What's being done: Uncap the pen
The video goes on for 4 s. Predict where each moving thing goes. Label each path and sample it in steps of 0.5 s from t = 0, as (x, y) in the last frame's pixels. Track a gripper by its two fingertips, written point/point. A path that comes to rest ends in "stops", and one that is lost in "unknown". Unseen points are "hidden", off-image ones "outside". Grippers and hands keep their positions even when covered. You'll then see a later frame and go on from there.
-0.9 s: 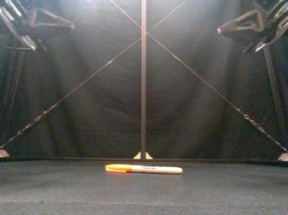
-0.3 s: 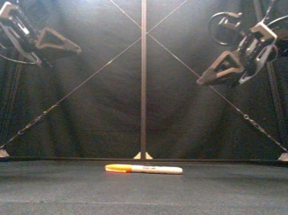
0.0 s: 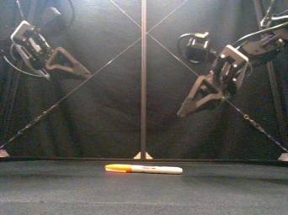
orange pen cap: (118, 168) (118, 168) (114, 169) (110, 140) (110, 99) (109, 89) (110, 86) (103, 80) (95, 75)
white marker pen body: (148, 170) (148, 170) (145, 170) (138, 142) (134, 104) (132, 95) (132, 92) (141, 90) (150, 91)
robot's left gripper: (79, 71)/(78, 70) (84, 85)/(76, 72) (85, 85)/(76, 72) (92, 91)/(86, 77) (100, 90)/(100, 73) (99, 94)/(103, 75) (100, 88)/(102, 80) (97, 77)/(98, 73) (82, 68)/(82, 64)
robot's right gripper: (183, 101)/(181, 105) (167, 134)/(165, 140) (168, 153)/(167, 155) (163, 136)/(162, 138) (154, 92)/(153, 95) (153, 89)/(152, 93) (153, 87)/(152, 91) (160, 80)/(159, 84) (173, 79)/(172, 82)

